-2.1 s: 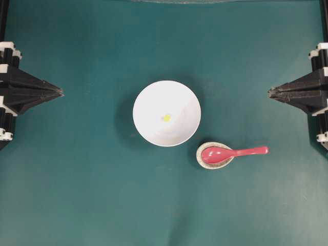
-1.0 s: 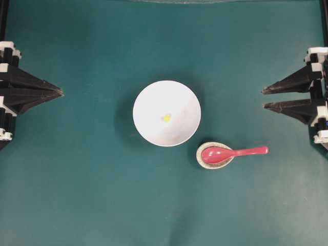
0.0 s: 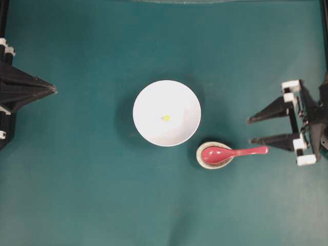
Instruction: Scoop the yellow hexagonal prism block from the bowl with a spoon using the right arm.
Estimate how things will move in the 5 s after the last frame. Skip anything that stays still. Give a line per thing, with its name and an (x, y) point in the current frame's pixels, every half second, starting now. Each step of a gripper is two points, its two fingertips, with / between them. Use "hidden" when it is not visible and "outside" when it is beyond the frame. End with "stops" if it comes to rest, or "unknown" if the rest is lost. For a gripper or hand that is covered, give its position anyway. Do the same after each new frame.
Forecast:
robot's left gripper: (48, 87)/(48, 94) (48, 80)/(48, 87) stops
robot's right gripper: (257, 147)/(251, 113) (256, 159)/(249, 129) (253, 165)/(247, 136) (252, 167)/(247, 138) (253, 166)/(248, 138) (250, 166)/(246, 141) (250, 164)/(246, 142) (249, 161)/(246, 144) (246, 162)/(244, 145) (247, 162)/(244, 142) (249, 165)/(245, 140)

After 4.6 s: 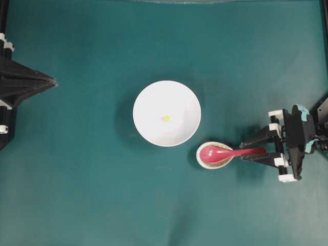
red spoon: (230, 153) (230, 153) (230, 153) (230, 153) (229, 151) (225, 143) (220, 132) (214, 118) (206, 107) (196, 105) (189, 109)
robot's right gripper: (248, 164)/(244, 140) (249, 165)/(246, 140) (249, 164)/(246, 140) (249, 163)/(245, 139) (248, 160)/(246, 140) (246, 161)/(243, 143) (242, 149)/(239, 130) (237, 126)/(236, 106) (229, 110)/(229, 91) (218, 110)/(218, 92) (211, 112)/(213, 95)

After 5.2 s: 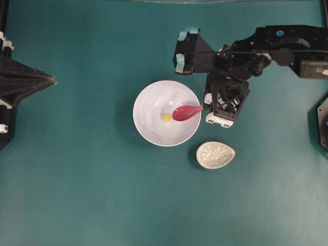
red spoon: (188, 111) (188, 114) (177, 113) (166, 111) (160, 115) (167, 113) (170, 110) (177, 104) (177, 104) (178, 103) (178, 100)
yellow hexagonal block: (167, 118) (167, 118) (158, 114) (150, 111) (146, 117) (152, 113) (155, 109) (162, 103) (162, 103) (163, 102) (161, 99)
robot's left gripper: (47, 78)/(46, 85) (52, 83)/(52, 90) stops
robot's right gripper: (210, 113)/(212, 96) (208, 116)/(210, 99) (200, 118)/(202, 101) (183, 115)/(186, 99) (176, 121)/(178, 104) (184, 118)/(187, 101) (187, 115)/(190, 98) (195, 111)/(198, 94) (197, 110)/(200, 93) stops

